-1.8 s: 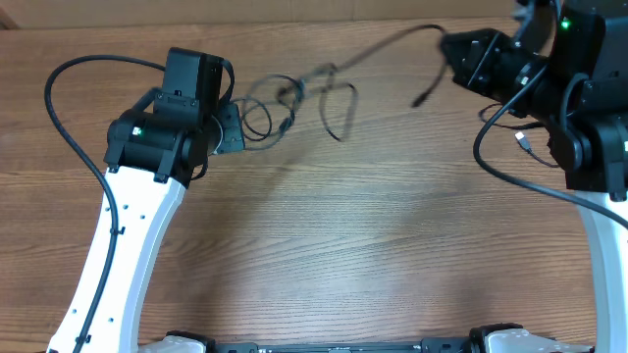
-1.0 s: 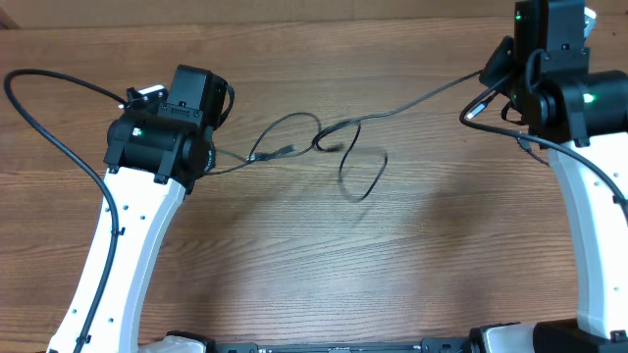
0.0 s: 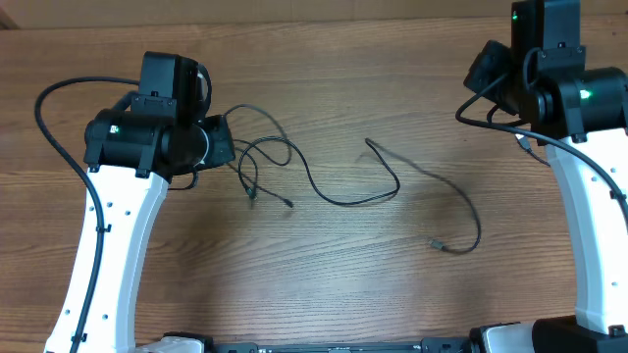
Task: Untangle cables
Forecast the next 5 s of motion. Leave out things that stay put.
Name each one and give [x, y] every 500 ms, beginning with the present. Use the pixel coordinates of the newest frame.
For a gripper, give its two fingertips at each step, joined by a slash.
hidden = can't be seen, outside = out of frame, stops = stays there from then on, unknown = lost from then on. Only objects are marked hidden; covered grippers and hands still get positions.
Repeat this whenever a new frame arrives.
thin black cable: [253, 157] [265, 195] [275, 226] stops
long black cable with silver plugs: [368, 186] [363, 193] [358, 198] [359, 192] [362, 164] [365, 135] [396, 119] [518, 142] [532, 159] [540, 176] [540, 176]
robot's left gripper: [220, 148]/[222, 148] [218, 158]/[255, 150] [218, 162]/[265, 151] [217, 164]/[266, 152] [216, 164]/[266, 152] [216, 164]/[266, 152] [216, 165]/[266, 152] [216, 165]/[266, 152] [216, 165]/[266, 152] [216, 164]/[266, 152] [227, 164]/[276, 153]
robot's right gripper: [475, 73]/[489, 80] [430, 101]/[452, 113] [387, 130]/[424, 140] [346, 173]/[376, 168] [349, 185]/[354, 183] [358, 136]/[358, 136] [484, 3]/[484, 3] [622, 31]/[622, 31] [601, 51]/[607, 55] [537, 69]/[581, 92] [454, 76]/[503, 101]

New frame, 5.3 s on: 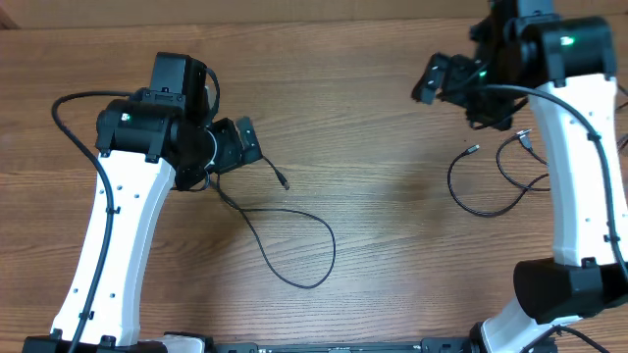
robot's right gripper: [414, 99]/[464, 116] [397, 109]/[445, 123] [396, 104]/[444, 118] [397, 111]/[445, 125] [394, 110]/[441, 124] [392, 101]/[439, 115] [392, 99]/[439, 113] [391, 80]/[437, 94] [504, 63]/[553, 91] outside outside

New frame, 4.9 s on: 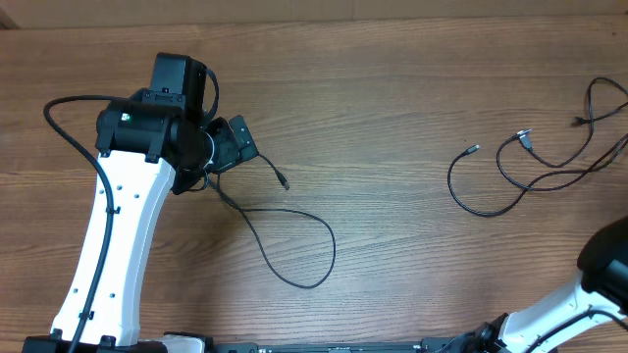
long black cable with silver plugs: [540, 176] [540, 177] [576, 166] [589, 172] [587, 188] [587, 199] [587, 210] stops
robot's right gripper: outside outside outside outside outside outside outside [599, 90]/[621, 127] [613, 62]/outside [593, 98]/outside [587, 117]/[621, 144]

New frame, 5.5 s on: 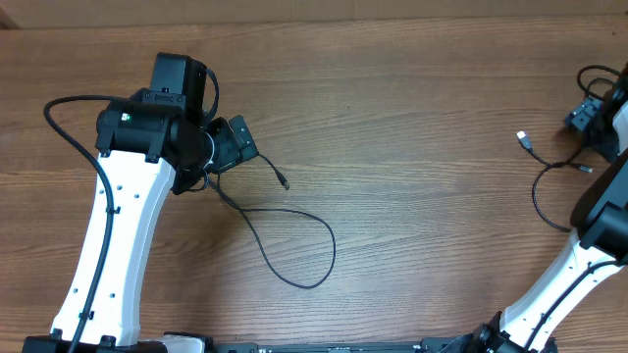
short black USB cable: [583, 126] [549, 97] [515, 69] [481, 41] [485, 41] [490, 41] [491, 41] [491, 41] [491, 42] [497, 46] [507, 52]
robot's right gripper: [576, 127]/[605, 151] [565, 128]/[573, 136] [571, 71]/[571, 71] [514, 7]/[526, 19] [528, 32]/[557, 61] [454, 41]/[482, 58] [437, 65]/[458, 77] [412, 68]/[435, 80] [424, 78]/[437, 86] [458, 85]/[467, 90] [513, 73]/[546, 93]

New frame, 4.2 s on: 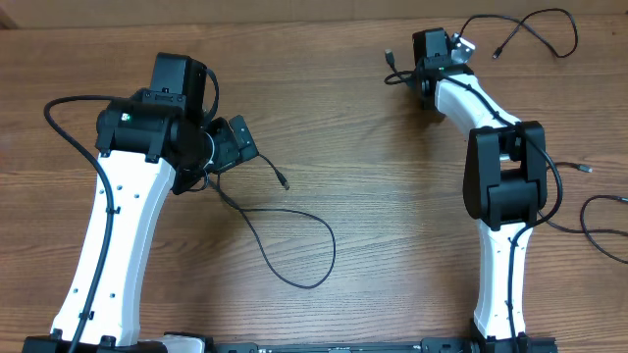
short black USB cable: [492, 42] [501, 49] [510, 55] stops
robot's right gripper: [434, 80]/[445, 86] [481, 90]/[493, 96] [523, 50]/[562, 72] [540, 23]/[584, 40] [580, 29]/[621, 50] [567, 34]/[612, 50] [596, 42]/outside [599, 29]/outside [502, 69]/[530, 96] [490, 86]/[515, 118] [473, 107]/[484, 122]

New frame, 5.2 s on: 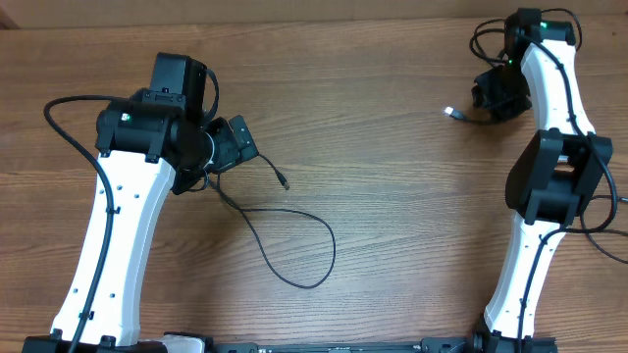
robot's right gripper: [479, 110]/[489, 124] [477, 113]/[486, 126] [476, 115]/[484, 127] [471, 118]/[477, 126] [463, 85]/[463, 86] [473, 37]/[484, 72] [537, 53]/[551, 94] [605, 101]/[626, 146] [580, 136]/[603, 167] [556, 164]/[567, 178] [544, 161]/[545, 162]

